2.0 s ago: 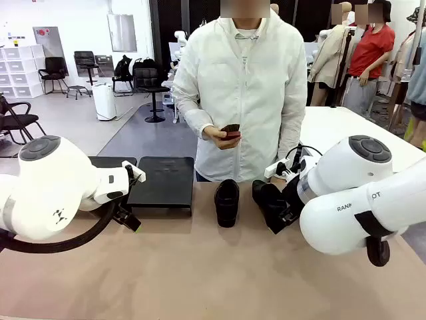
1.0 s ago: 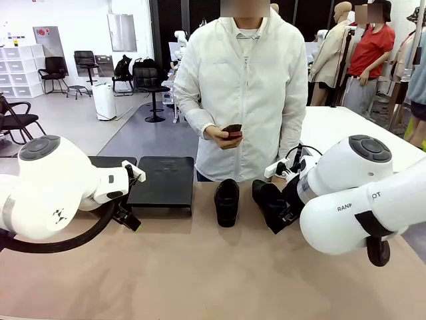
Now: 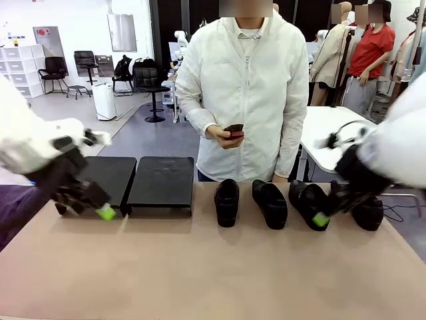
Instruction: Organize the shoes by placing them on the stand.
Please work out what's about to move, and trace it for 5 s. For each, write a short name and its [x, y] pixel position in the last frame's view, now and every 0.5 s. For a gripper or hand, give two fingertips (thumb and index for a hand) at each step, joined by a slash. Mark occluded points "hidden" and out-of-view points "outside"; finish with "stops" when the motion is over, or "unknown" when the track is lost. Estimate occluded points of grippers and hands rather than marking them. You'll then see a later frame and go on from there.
black leather loafer: [227, 203] [227, 203] [227, 203] [227, 203] [227, 203] [228, 192] [231, 164] [233, 143] stops
red shoe brush: [234, 132] [233, 131] [231, 131] [229, 132] [224, 133] [221, 131] [218, 124] [215, 118] [211, 118] [210, 116] [220, 115]
hand on the left: [230, 134]/[244, 138] [229, 133]/[243, 137] [228, 133]/[241, 137] [225, 134]/[239, 138] [219, 135]/[233, 139] [215, 133]/[229, 137] [212, 126]/[226, 129] [209, 121]/[224, 123] [205, 121]/[219, 123] [205, 116]/[218, 120] [219, 110]/[229, 116]
hand on the right: [272, 188]/[276, 197] [271, 187]/[275, 197] [264, 180]/[267, 189] [247, 169]/[246, 176] [236, 184]/[242, 200] [232, 182]/[242, 204] [237, 154]/[245, 176] [241, 131]/[247, 154] [238, 130]/[244, 153] stops
robot's left gripper: [118, 219]/[92, 213] [23, 193]/outside [14, 190]/outside stops
robot's right gripper: [333, 213]/[310, 224] outside/[400, 200] [424, 197]/[397, 199] outside/[402, 198] outside/[402, 199] outside/[402, 199] [425, 197]/[397, 200] [392, 188]/[363, 193] [393, 189]/[364, 193] [373, 180]/[345, 184] [346, 187]/[322, 191]

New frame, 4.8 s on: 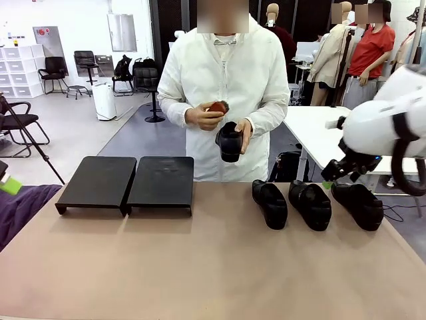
black leather loafer: [230, 141] [232, 143] [232, 144] [230, 143] [229, 141] [229, 141] [229, 141] [229, 156] [229, 181] [229, 203] [230, 205]
black leather shoe with strap: [311, 205] [311, 205] [311, 205] [311, 205] [315, 205] [354, 206] [388, 218] [366, 224] [348, 224] [423, 230] [407, 229]
red shoe brush: [217, 109] [225, 124] [226, 124] [223, 124] [222, 119] [218, 110] [216, 106] [219, 108] [222, 110] stops
hand on the left: [214, 104]/[223, 114] [227, 120]/[237, 119] [227, 119]/[237, 118] [224, 119]/[234, 118] [221, 113]/[230, 113] [216, 106]/[226, 111] [213, 103]/[224, 113] [216, 104]/[227, 115] [219, 106]/[230, 117] stops
hand on the right: [236, 129]/[242, 153] [240, 131]/[245, 154] [241, 132]/[246, 155] [238, 131]/[243, 154] [238, 129]/[242, 152] [237, 128]/[242, 152] [237, 129]/[242, 153] [238, 146]/[242, 168] [238, 173]/[243, 194] [237, 191]/[244, 211] [240, 169]/[245, 186]
robot's right gripper: [352, 181]/[327, 185] [344, 191]/[321, 194] [339, 198]/[318, 200] [331, 201]/[321, 202] [326, 202]/[325, 202] [355, 194]/[354, 194] [417, 216]/[415, 216] [408, 218]/[406, 217] [350, 217]/[349, 217] outside outside

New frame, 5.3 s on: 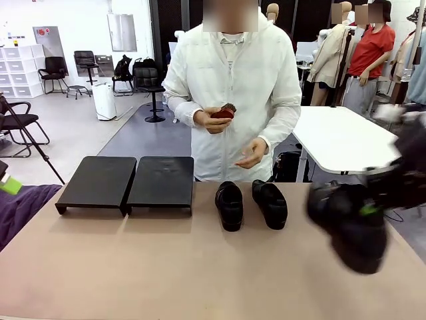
black leather shoe with strap: [348, 224] [224, 274] [206, 267] [206, 259] [210, 260] stops
red shoe brush: [223, 112] [220, 113] [219, 113] [218, 114] [221, 115] [231, 115] [239, 115] [244, 115] [242, 115] [238, 116] [236, 117]
hand on the left: [220, 109]/[231, 120] [218, 111]/[230, 121] [216, 110]/[227, 120] [215, 111]/[227, 121] [219, 113]/[230, 122] [229, 112]/[240, 122] [237, 112]/[248, 122] [242, 111]/[253, 122] [240, 112]/[250, 123] [236, 112]/[246, 124] [234, 113]/[244, 125]
hand on the right: [243, 152]/[236, 164] outside outside outside outside [268, 187]/[272, 196] [266, 182]/[268, 189] [265, 172]/[265, 180] [268, 163]/[273, 179] [268, 176]/[285, 195] [275, 190]/[289, 207]
robot's left gripper: [14, 190]/outside [14, 190]/outside [14, 190]/outside [14, 190]/outside [14, 190]/outside [14, 190]/outside [14, 190]/outside [14, 190]/outside [14, 190]/outside [14, 190]/outside [97, 208]/[59, 207]
robot's right gripper: [384, 214]/[383, 213] [247, 268]/[245, 268] [219, 264]/[218, 264] [220, 257]/[218, 257] [224, 256]/[211, 253] [273, 240]/[241, 234] outside/[401, 198] outside outside stops

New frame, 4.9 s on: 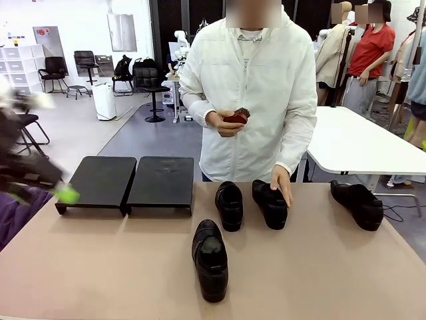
black leather loafer: [271, 203] [271, 203] [270, 197] [262, 161] [250, 146] [242, 135] [243, 135] [246, 136] [252, 138] [258, 140] [261, 140]
black leather shoe with strap: [210, 260] [210, 260] [210, 260] [210, 260] [210, 260] [210, 260] [210, 260] [211, 259] [212, 254] [152, 234] [135, 226]
red shoe brush: [236, 117] [236, 117] [235, 117] [232, 114] [225, 112] [221, 110] [222, 111] [225, 111] [232, 110] [248, 118] [252, 119]
hand on the left: [234, 113]/[244, 125] [234, 113]/[244, 125] [232, 112]/[242, 124] [230, 110]/[240, 121] [223, 108]/[234, 119] [218, 107]/[229, 117] [220, 107]/[231, 118] [223, 108]/[234, 118] [230, 106]/[240, 117] [247, 112]/[257, 114] [252, 113]/[262, 113]
hand on the right: [274, 188]/[289, 206] [280, 198]/[290, 213] [282, 193]/[291, 209] [274, 153]/[282, 171] [259, 136]/[266, 154] [250, 124]/[257, 143] [251, 123]/[257, 143] [254, 125]/[261, 144] [261, 127]/[268, 147] [268, 130]/[273, 149] [271, 130]/[277, 149]
robot's left gripper: [54, 197]/[19, 197] [241, 260]/[196, 258] [219, 254]/[173, 253] [241, 238]/[203, 235] [253, 259]/[218, 258] [251, 259]/[218, 258] [242, 264]/[221, 263] [231, 266]/[228, 266] [229, 259]/[228, 259] [171, 238]/[170, 237] [128, 237]/[127, 237]

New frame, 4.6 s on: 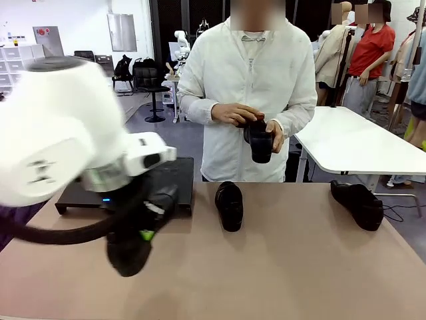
black leather shoe with strap: [140, 230] [134, 225] [127, 221] [138, 187] [141, 175] stops
robot's left gripper: [154, 236]/[152, 236] [134, 240]/[132, 240] [138, 228]/[136, 228] [149, 188]/[148, 188] [151, 179]/[150, 179] [147, 178]/[146, 178] [155, 179]/[146, 178] [162, 178]/[140, 175] [163, 176]/[133, 174] [155, 203]/[129, 207] [45, 185]/[28, 206]

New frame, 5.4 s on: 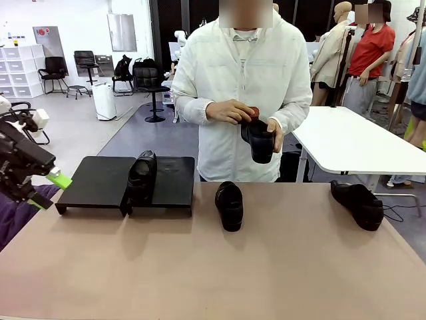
red shoe brush: [247, 114] [248, 115] [248, 114] [246, 114] [246, 114] [246, 114] [248, 115] [247, 114] [234, 106] [229, 104] [226, 104]
hand on the left: [244, 111]/[254, 112] [246, 111]/[256, 113] [245, 109]/[255, 110] [244, 111]/[254, 113] [244, 111]/[254, 113] [244, 111]/[254, 113] [245, 111]/[255, 112] [245, 111]/[255, 113] [230, 101]/[239, 109] [225, 98]/[234, 108] [224, 99]/[232, 108]
hand on the right: [270, 130]/[276, 149] [270, 129]/[276, 148] [270, 127]/[276, 147] [269, 129]/[274, 149] [269, 129]/[274, 149] [269, 129]/[274, 149] [270, 129]/[276, 149] [270, 130]/[276, 149] [267, 127]/[274, 148] [264, 125]/[272, 146] [263, 124]/[271, 145]
robot's right gripper: outside outside outside [407, 181]/[372, 174] [380, 187]/[352, 181] [368, 188]/[342, 182] [363, 191]/[338, 185] [363, 193]/[338, 187] [366, 198]/[340, 192] [366, 201]/[340, 195] [364, 202]/[342, 198]

